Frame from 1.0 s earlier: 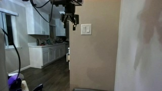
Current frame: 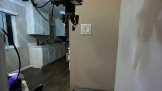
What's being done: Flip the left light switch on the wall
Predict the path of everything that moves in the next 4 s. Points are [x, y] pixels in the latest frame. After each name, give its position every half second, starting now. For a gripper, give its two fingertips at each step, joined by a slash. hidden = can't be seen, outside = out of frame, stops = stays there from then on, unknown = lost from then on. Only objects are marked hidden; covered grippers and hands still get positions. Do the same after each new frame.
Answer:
black robot gripper: [66, 29]/[73, 31] [75, 29]/[78, 30] [81, 29]/[82, 29] [82, 29]/[83, 29] [84, 28]/[85, 28] [85, 28]/[85, 28] [84, 28]/[85, 28] stops

